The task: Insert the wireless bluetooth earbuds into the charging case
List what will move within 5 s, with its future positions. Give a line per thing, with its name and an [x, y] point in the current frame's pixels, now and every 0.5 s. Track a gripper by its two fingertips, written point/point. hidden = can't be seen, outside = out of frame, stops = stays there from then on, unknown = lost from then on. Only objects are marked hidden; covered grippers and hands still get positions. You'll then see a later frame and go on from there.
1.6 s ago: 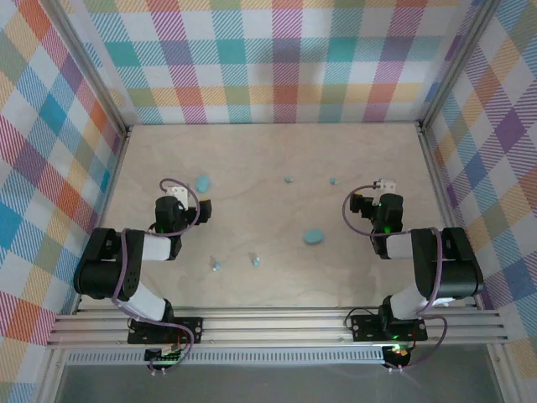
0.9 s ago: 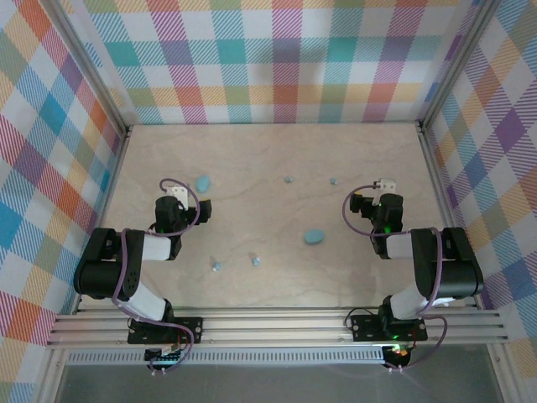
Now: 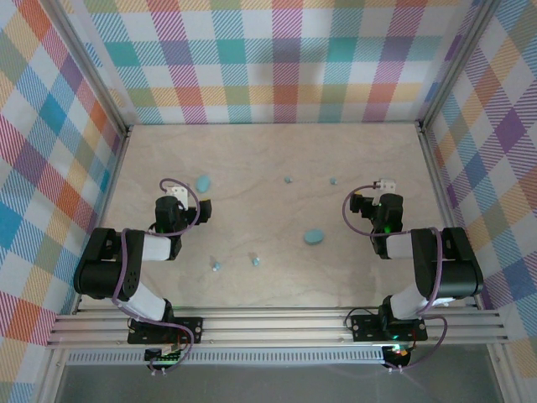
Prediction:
teal earbud charging case: [314, 237] [314, 237] [314, 237] [314, 237] [314, 237] [314, 237] [314, 237] [314, 227] [315, 210] [315, 203] [316, 203]
robot's left gripper: [177, 200]/[204, 200] [174, 191]/[202, 191] [217, 191]/[245, 199] [252, 219]/[275, 235] [258, 224]/[276, 244] [260, 220]/[277, 241] [259, 224]/[275, 244] [254, 217]/[272, 235] [266, 215]/[283, 218] [280, 206]/[296, 226] [294, 197]/[303, 222]
robot's right gripper: [359, 192]/[387, 194] [357, 177]/[386, 179] [336, 204]/[359, 208] [313, 234]/[340, 231] [301, 236]/[328, 231] [299, 240]/[326, 236] [298, 240]/[323, 235] [304, 239]/[320, 235] [307, 212]/[323, 213] [305, 196]/[322, 198] [307, 203]/[323, 203]

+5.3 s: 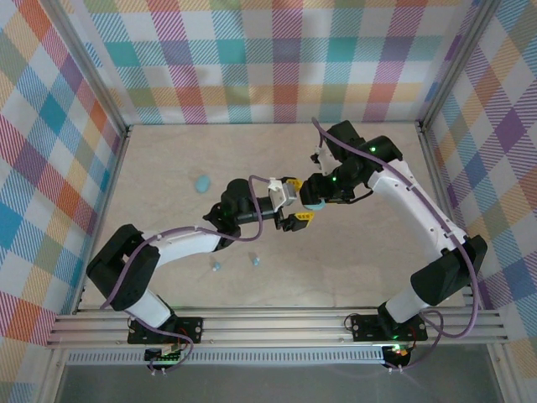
teal earbud charging case: [315, 203] [314, 203] [314, 202] [310, 196] [307, 187] [305, 178] [300, 175] stops
robot's left gripper: [307, 189]/[314, 214] [311, 195]/[316, 214] [314, 195]/[318, 206] [304, 191]/[308, 200] [300, 170]/[304, 179] [305, 167]/[309, 176] [303, 166]/[311, 182] [281, 173]/[287, 193] [291, 178]/[297, 198] [293, 172]/[299, 190] [295, 172]/[300, 186]
robot's right gripper: [305, 202]/[321, 201] [305, 202]/[321, 201] [303, 201]/[321, 200] [324, 172]/[344, 179] [308, 167]/[317, 179] [302, 166]/[306, 174] [299, 168]/[301, 174] stops

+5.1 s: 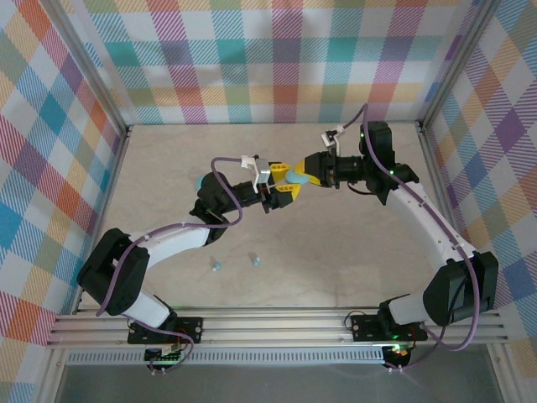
teal earbud charging case: [297, 176] [297, 176] [298, 175] [298, 175] [298, 174] [298, 175] [292, 183] [286, 190] [282, 196] stops
robot's left gripper: [295, 171]/[300, 186] [294, 168]/[301, 186] [296, 170]/[301, 184] [296, 169]/[303, 184] [299, 172]/[303, 182] [299, 174]/[303, 183] [282, 179]/[284, 188] [281, 194]/[282, 204] [282, 198]/[283, 207] [281, 200]/[282, 209] [283, 205]/[284, 214]
robot's right gripper: [296, 169]/[298, 173] [296, 168]/[298, 171] [296, 168]/[298, 172] [297, 168]/[298, 171] [297, 167]/[299, 171] [297, 166]/[301, 174] [312, 176]/[322, 165] [288, 207]/[297, 184] [287, 205]/[297, 182] [286, 201]/[297, 180] [285, 192]/[298, 174]

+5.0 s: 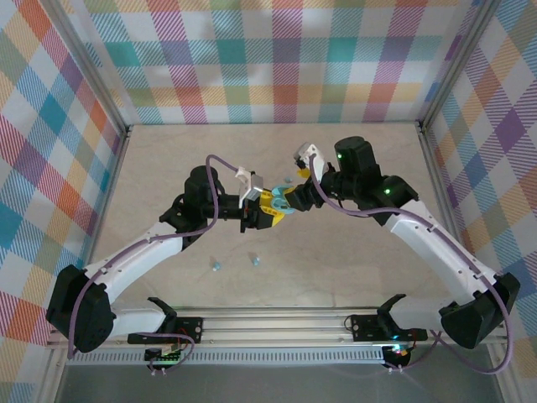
teal earbud charging case: [284, 199] [280, 196] [275, 194] [275, 192] [277, 190] [278, 190] [278, 190] [277, 189] [273, 191] [268, 197] [262, 204]
robot's left gripper: [283, 205]/[284, 214] [278, 200]/[281, 209] [273, 200]/[276, 207] [272, 197]/[276, 205] [274, 196]/[278, 203] [275, 196]/[278, 203] [275, 195]/[278, 202] [275, 195]/[278, 202] [272, 194]/[276, 201] [261, 207]/[265, 214] [259, 210]/[264, 217]
robot's right gripper: [285, 192]/[298, 174] [285, 183]/[300, 167] [303, 160]/[320, 155] [311, 172]/[324, 169] [324, 169]/[333, 166] [329, 174]/[336, 173] [329, 178]/[337, 176] [330, 182]/[335, 181] [330, 185]/[333, 185] [323, 198]/[326, 198] [309, 198]/[311, 198]

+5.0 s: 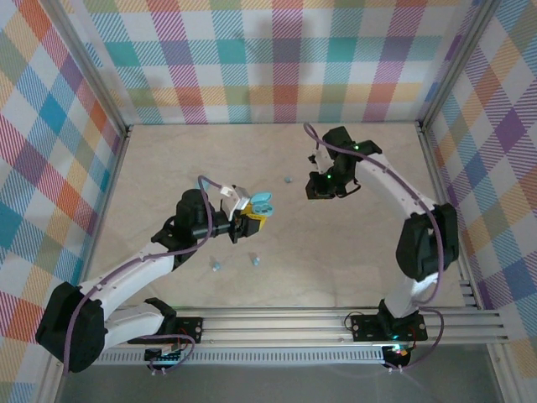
teal earbud charging case: [262, 204] [267, 199] [271, 197] [271, 197] [274, 194] [275, 193] [276, 193] [275, 192] [268, 195] [265, 196] [264, 197]
robot's left gripper: [259, 210]/[264, 217] [264, 203]/[268, 212] [269, 201]/[272, 210] [269, 201]/[273, 209] [272, 199]/[275, 207] [273, 198]/[276, 205] [274, 199]/[277, 207] [274, 198]/[278, 206] [267, 200]/[271, 208] [265, 201]/[269, 210] [261, 204]/[266, 213]
robot's right gripper: [309, 197]/[311, 197] [291, 193]/[292, 193] [280, 191]/[282, 191] [276, 192]/[278, 191] [278, 195]/[279, 195] [278, 195]/[281, 193] [277, 196]/[285, 193] [279, 194]/[288, 191] [284, 190]/[289, 188] [287, 179]/[291, 179] [284, 177]/[290, 176]

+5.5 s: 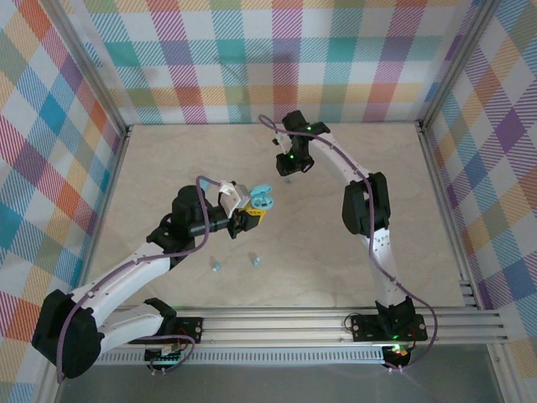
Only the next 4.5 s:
teal earbud charging case: [262, 197] [266, 191] [268, 188] [266, 189] [263, 189] [261, 191] [259, 192] stops
teal earbud: [266, 201] [270, 194] [272, 191] [270, 192] [268, 193] [265, 194] [263, 196] stops
robot's left gripper: [259, 202]/[264, 210] [264, 197]/[269, 205] [265, 193]/[270, 201] [263, 195]/[268, 203] [261, 193]/[266, 201] [258, 195]/[264, 203] [256, 197]/[261, 205] stops
robot's right gripper: [283, 172]/[288, 170] [285, 171]/[292, 168] [286, 175]/[294, 172] [284, 179]/[290, 177] [281, 182]/[286, 180] [282, 184]/[289, 180] [283, 184]/[288, 182] [285, 185]/[290, 182] [290, 186]/[293, 185] [301, 199]/[304, 198]

